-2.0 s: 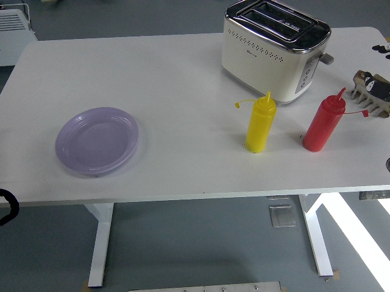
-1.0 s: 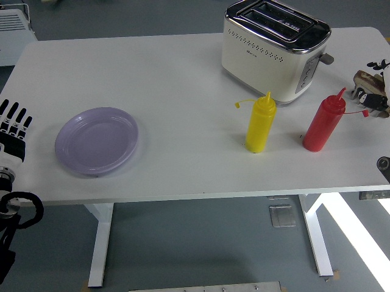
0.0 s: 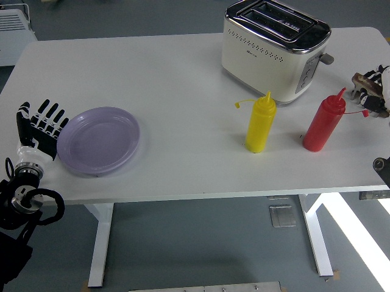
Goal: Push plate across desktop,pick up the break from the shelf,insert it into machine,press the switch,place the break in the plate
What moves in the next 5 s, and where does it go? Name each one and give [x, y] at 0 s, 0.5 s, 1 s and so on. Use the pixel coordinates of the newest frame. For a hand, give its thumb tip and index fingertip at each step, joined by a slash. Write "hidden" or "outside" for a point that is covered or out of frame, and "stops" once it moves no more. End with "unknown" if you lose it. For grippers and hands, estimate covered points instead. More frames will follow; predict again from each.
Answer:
purple plate: [99, 141] [112, 137] [130, 138] [137, 141] [144, 142] [150, 143] [155, 146] stops
slice of bread: [372, 92] [370, 92] [369, 88] [369, 83] [370, 71] [368, 52] [359, 27] [337, 8] [311, 2] [288, 1] [271, 2]
left hand: [27, 103]/[48, 100] [48, 102]/[68, 100] [71, 100]/[91, 100] [79, 101]/[100, 101] [87, 100]/[108, 101] [95, 99]/[116, 101] [101, 99]/[122, 101] [74, 95]/[97, 96] [32, 91]/[53, 88] [0, 92]/[13, 85] [0, 90]/[4, 80]
right hand: [363, 89]/[364, 75] [365, 86]/[364, 75] [367, 79]/[367, 71] [369, 74]/[369, 64] [373, 61]/[372, 53] [377, 38]/[376, 31] [373, 11]/[371, 9] [353, 0]/[350, 0] [334, 0]/[331, 0] outside outside

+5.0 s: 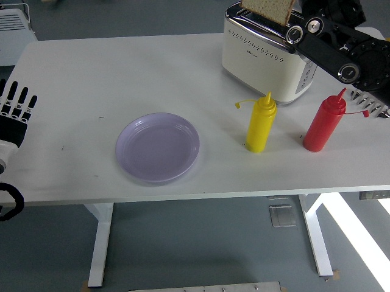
slice of bread: [271, 2] [278, 12] [275, 14] [268, 22] [269, 27] [269, 27] [269, 27] [269, 27] [269, 27] [269, 27] [269, 32]
left hand: [0, 90]/[4, 80] [0, 91]/[9, 82] [0, 91]/[16, 82] [0, 93]/[22, 82] [1, 93]/[25, 83] [2, 95]/[26, 85] [2, 96]/[26, 86] [4, 96]/[27, 85] [10, 98]/[32, 87] stops
right hand: outside [274, 0]/[277, 0] [271, 1]/[275, 0] [264, 7]/[269, 3] [267, 11]/[271, 5] [266, 4]/[271, 2] outside [358, 5]/[347, 3] [346, 29]/[335, 30] [337, 50]/[326, 53] [333, 59]/[322, 63]

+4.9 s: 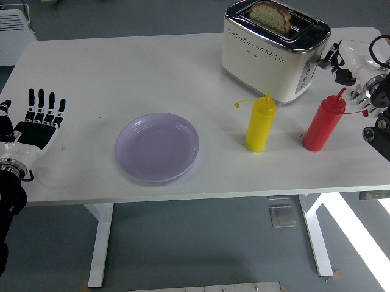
slice of bread: [269, 30] [268, 38] [268, 42] [268, 43] [271, 29] stops
gray toaster lever: [324, 64] [319, 73] [316, 80] [316, 81] [324, 63] [327, 59] [327, 59] hidden hidden hidden hidden
left hand: [9, 101]/[31, 89] [9, 103]/[31, 91] [10, 104]/[32, 92] [9, 103]/[30, 91] [8, 102]/[29, 90] [7, 101]/[29, 89] [10, 99]/[33, 87] [16, 98]/[39, 88] [19, 97]/[43, 88] [20, 96]/[44, 87] [21, 95]/[44, 85]
right hand: [334, 57]/[324, 61] [328, 67]/[318, 70] [325, 75]/[315, 77] [324, 77]/[314, 78] [334, 52]/[323, 54] [332, 19]/[320, 18] [301, 2]/[294, 1] [268, 0]/[272, 0] [267, 5]/[271, 0] [274, 7]/[276, 1] [265, 16]/[272, 6]

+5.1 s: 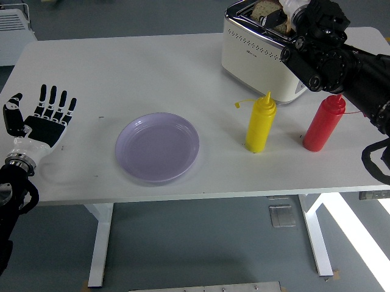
slice of bread: [270, 26] [270, 26] [271, 26] [271, 25] [269, 23] [268, 19] [268, 12] [268, 8] [262, 3] [264, 1] [235, 9]
left hand: [21, 94]/[44, 85] [22, 94]/[46, 85] [25, 95]/[48, 86] [26, 96]/[49, 87] [23, 96]/[45, 87] [20, 95]/[40, 86] [16, 95]/[36, 86] [13, 98]/[33, 88] [9, 100]/[29, 90] [5, 97]/[24, 87] [0, 99]/[18, 88]
right hand: [262, 18]/[271, 7] [263, 15]/[271, 7] [267, 16]/[273, 7] [269, 16]/[274, 6] [270, 7]/[272, 3] [269, 1]/[271, 0] [266, 0]/[269, 0] [269, 0]/[272, 0] outside outside outside

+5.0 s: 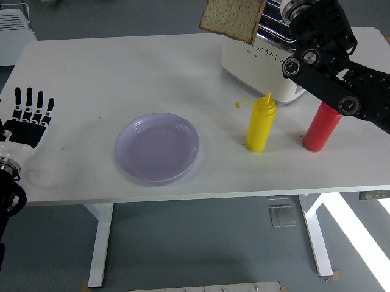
slice of bread: [235, 9] [176, 70] [145, 112] [138, 124] [141, 130] [156, 133] [166, 137] [169, 140] [166, 142] [163, 147] [163, 148]
left hand: [0, 99]/[18, 88] [0, 103]/[15, 93] [0, 106]/[14, 97] [0, 106]/[13, 96] [0, 105]/[7, 95] [0, 104]/[9, 93] [0, 103]/[15, 92] [2, 101]/[20, 92] [5, 102]/[23, 93] stops
right hand: outside [152, 55]/[136, 50] [142, 75]/[127, 70] [139, 87]/[123, 83] [144, 94]/[128, 89] [158, 100]/[144, 96] [166, 105]/[154, 102] [168, 108]/[156, 106] [165, 111]/[153, 109] [163, 116]/[152, 113] [163, 117]/[152, 113]

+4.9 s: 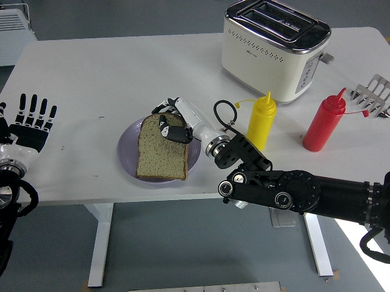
slice of bread: [163, 147] [163, 151] [164, 158] stops
left hand: [5, 103]/[23, 94] [3, 103]/[23, 94] [3, 103]/[23, 94] [6, 103]/[26, 94] [5, 99]/[25, 89] [0, 94]/[20, 83] [0, 88]/[14, 78] [0, 87]/[14, 76] [0, 85]/[11, 74] [0, 82]/[9, 71] [0, 81]/[7, 69]
right hand: [163, 116]/[152, 113] [163, 118]/[151, 116] [161, 118]/[150, 117] [159, 111]/[147, 109] [159, 92]/[148, 89] [173, 43]/[162, 39] [217, 0]/[209, 0] [273, 1]/[261, 0] [328, 0]/[309, 0] [369, 4]/[348, 0] [380, 14]/[362, 0]

